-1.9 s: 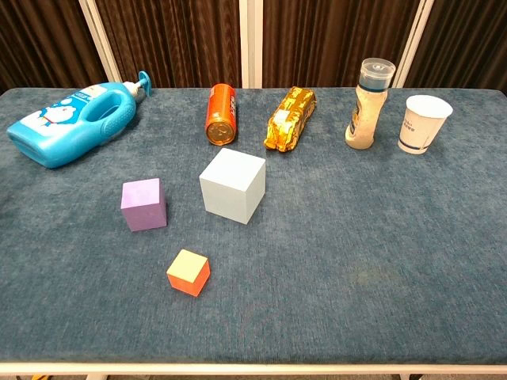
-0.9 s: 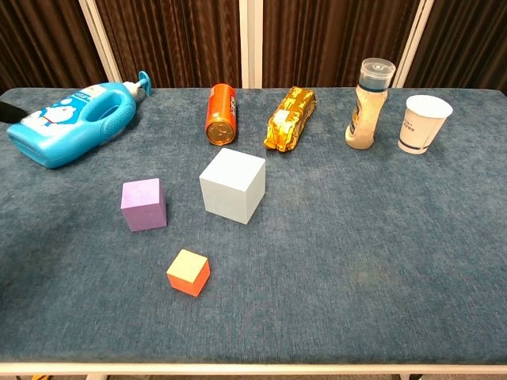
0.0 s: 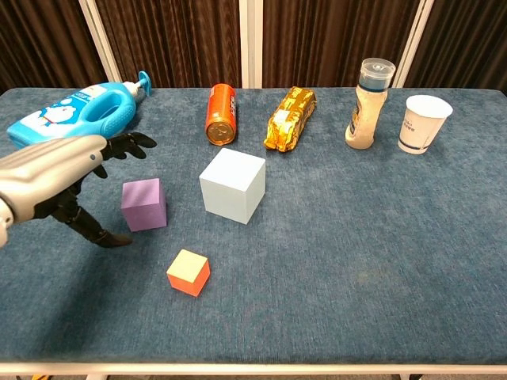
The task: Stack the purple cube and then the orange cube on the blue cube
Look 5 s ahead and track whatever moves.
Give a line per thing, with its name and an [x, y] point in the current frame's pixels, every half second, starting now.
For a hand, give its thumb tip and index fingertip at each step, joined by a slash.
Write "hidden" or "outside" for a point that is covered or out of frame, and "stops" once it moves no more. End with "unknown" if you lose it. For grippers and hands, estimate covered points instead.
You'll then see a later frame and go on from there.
purple cube: [144, 204] [144, 204] [144, 204] [144, 204] [145, 202] [139, 151] [176, 109] [229, 142] [248, 142] [247, 154] [241, 152]
five-fingered robot hand: [132, 241]/[156, 145] [151, 231]/[166, 156] [154, 222]/[167, 164] [148, 221]/[160, 167] [147, 218]/[159, 172] [141, 169]/[152, 122] [176, 127]/[197, 81] [223, 160]/[255, 115] [242, 159]/[276, 117] [239, 170]/[276, 132] [233, 168]/[269, 131]

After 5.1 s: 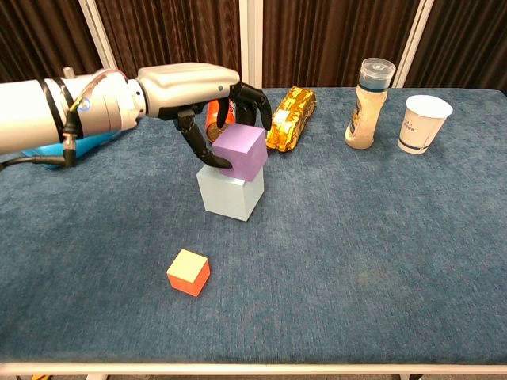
five-fingered robot hand: [232, 166]/[268, 130] [226, 168]/[264, 134] [226, 171]/[270, 131] [191, 169]/[248, 111] [104, 171]/[158, 103] [52, 215]/[112, 149] [68, 268]/[142, 219] [109, 276]/[186, 255] [134, 297]/[212, 258] [159, 291]/[231, 249] [166, 291]/[230, 247]

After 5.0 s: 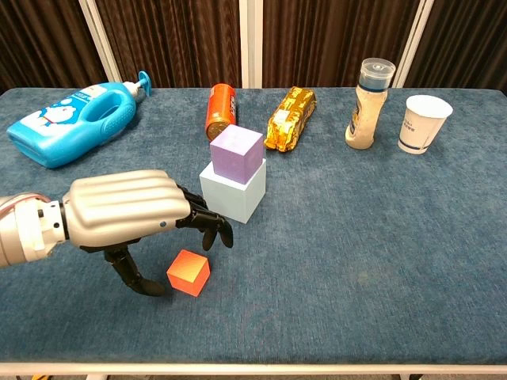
orange cube: [189, 272] [187, 273] [185, 272] [147, 233] [93, 117] [166, 93] [211, 116] [219, 118] [223, 127] [228, 126] [234, 127]
five-fingered robot hand: [166, 291]/[230, 247] [172, 294]/[228, 253] [176, 288]/[225, 253] [140, 247]/[185, 211] [88, 129]/[130, 93] [160, 105]/[201, 67] [205, 127]/[246, 97] [213, 128]/[254, 98] [216, 138]/[259, 111] [223, 135]/[266, 109] [229, 136]/[272, 110]

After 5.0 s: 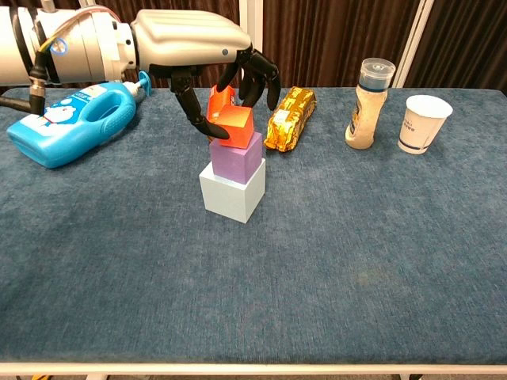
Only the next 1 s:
five-fingered robot hand: [229, 136]/[272, 110] [221, 145]/[293, 89] [167, 134]/[243, 67]

